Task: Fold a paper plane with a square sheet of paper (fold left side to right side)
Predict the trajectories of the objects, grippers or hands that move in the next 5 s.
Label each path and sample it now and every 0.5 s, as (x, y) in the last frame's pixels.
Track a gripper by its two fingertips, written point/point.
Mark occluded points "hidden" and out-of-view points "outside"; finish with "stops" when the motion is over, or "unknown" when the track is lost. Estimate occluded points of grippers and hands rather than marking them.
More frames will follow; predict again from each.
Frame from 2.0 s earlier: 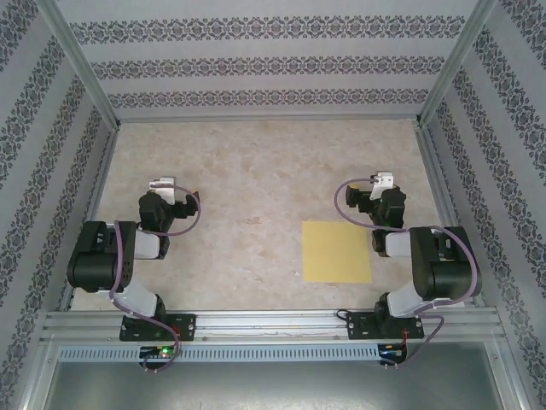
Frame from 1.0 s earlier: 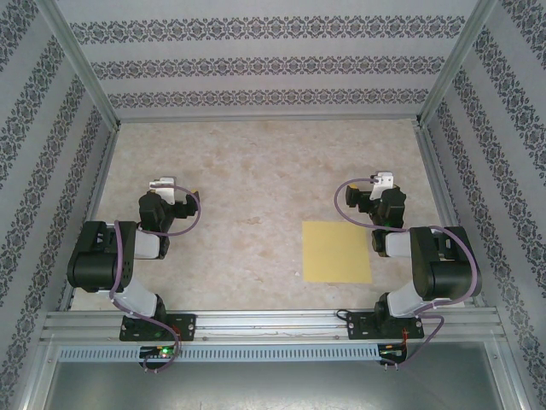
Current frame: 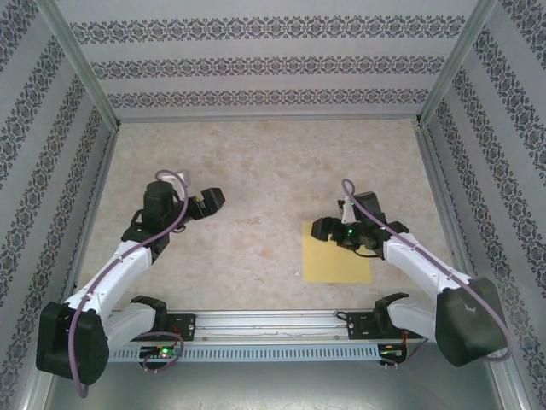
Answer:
yellow square paper sheet: (336, 252) (317, 245) (298, 239) (282, 233) (282, 233) (284, 233) (280, 231) (278, 234) (289, 227) (300, 204) (292, 190)
robot's left gripper: (200, 200)/(222, 193) (213, 215)/(236, 207) (206, 215)/(230, 207) (235, 229)/(247, 224) (257, 244)/(264, 241) (259, 247)/(265, 245) (259, 247)/(265, 244) (258, 244)/(266, 241) (233, 212)/(245, 206) (224, 193)/(233, 190) (246, 177)/(250, 181)
robot's right gripper: (314, 231)/(332, 237) (295, 243)/(313, 249) (257, 227)/(274, 232) (290, 202)/(313, 208) (289, 214)/(314, 214) (285, 218)/(310, 217) (278, 228)/(300, 226) (282, 233)/(294, 231) (289, 226)/(296, 226) (308, 195)/(310, 195) (292, 192)/(292, 190)

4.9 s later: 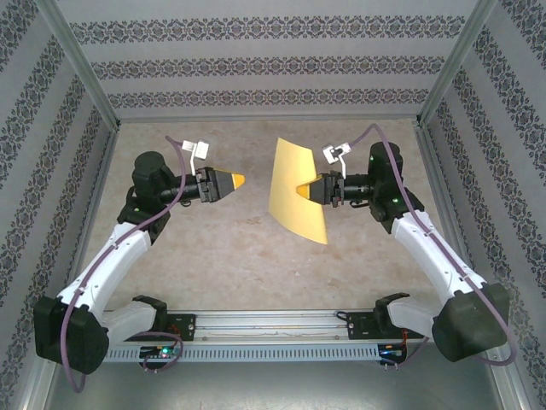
yellow square paper sheet: (296, 190) (276, 189) (279, 204) (273, 229) (269, 238) (273, 237) (279, 236) stops
robot's left gripper: (239, 176)/(244, 179) (263, 185)/(263, 186) (259, 194)/(259, 194) (253, 234)/(253, 234) (249, 237)/(249, 237) (253, 231)/(258, 229) (266, 229)/(278, 226) (272, 235)/(281, 232) (274, 231)/(275, 231) stops
robot's right gripper: (298, 191)/(298, 189) (284, 188)/(283, 186) (302, 184)/(309, 183) (310, 214)/(314, 216) (298, 238)/(298, 238) (298, 238)/(298, 238) (297, 238)/(297, 238) (296, 238)/(296, 238) (296, 237)/(296, 237) (297, 229)/(300, 230) (284, 228)/(291, 232)

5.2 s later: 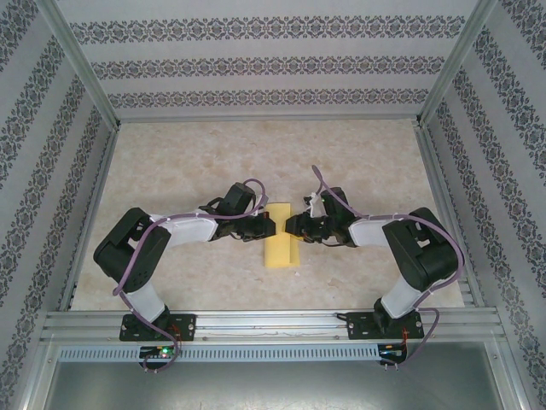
robot's left gripper: (276, 233)/(276, 233) (270, 227)/(274, 226) (260, 232)/(271, 230) (263, 236)/(275, 234) stops
robot's right gripper: (283, 229)/(288, 233) (287, 231)/(287, 231) (288, 230)/(288, 230) (290, 232)/(290, 232) (291, 233)/(295, 234) (315, 224)/(324, 228) (322, 228)/(332, 232) stops

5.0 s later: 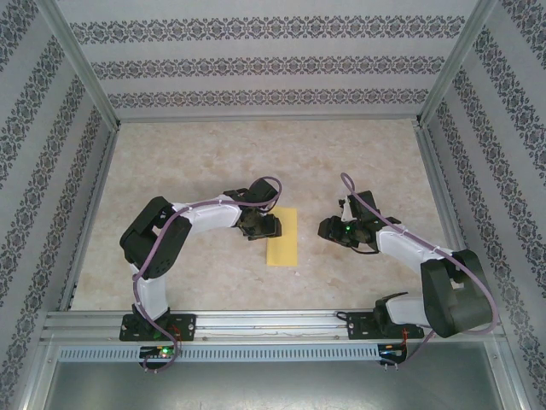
robot's left gripper: (264, 239)/(276, 237) (264, 239)/(276, 237) (264, 239)/(276, 237) (264, 236)/(278, 235) (280, 223)/(285, 222) (276, 239)/(278, 238) (266, 239)/(267, 239) (271, 227)/(271, 227) (280, 238)/(280, 238) stops
robot's right gripper: (320, 232)/(329, 236) (306, 235)/(308, 235) (290, 239)/(290, 239) (290, 240)/(290, 240) (291, 239)/(291, 239) (291, 240)/(291, 240) (290, 240)/(290, 240) (290, 240)/(290, 240) (290, 240)/(290, 240) (290, 239)/(290, 239) (288, 235)/(288, 235)

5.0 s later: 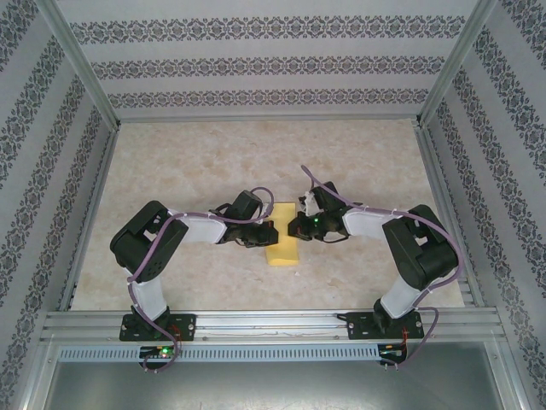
robot's left gripper: (278, 241)/(278, 241) (278, 242)/(278, 242) (277, 248)/(277, 248) (272, 264)/(272, 264) (267, 263)/(267, 263) (277, 243)/(277, 243) (278, 245)/(278, 245) (278, 245)/(278, 245) (278, 245)/(278, 245) (276, 236)/(276, 236) (276, 232)/(276, 232)
robot's right gripper: (287, 234)/(287, 234) (277, 228)/(277, 228) (278, 228)/(278, 228) (279, 229)/(279, 229) (280, 228)/(280, 228) (281, 228)/(281, 228) (281, 227)/(281, 227) (286, 245)/(286, 245) (284, 252)/(284, 252) stops

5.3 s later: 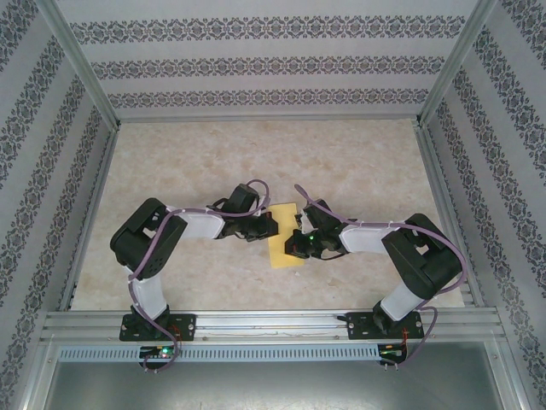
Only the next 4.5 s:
robot's left gripper: (278, 232)/(278, 232) (276, 232)/(276, 232) (275, 225)/(275, 225) (273, 210)/(273, 210) (266, 190)/(266, 190) (271, 218)/(271, 218) (273, 236)/(273, 236) stops
robot's right gripper: (286, 253)/(286, 253) (287, 253)/(287, 253) (287, 253)/(287, 253) (287, 253)/(287, 253) (287, 253)/(287, 253) (286, 253)/(286, 253) (286, 253)/(286, 253) (290, 242)/(295, 245) (301, 258)/(310, 262) (296, 259)/(303, 263)

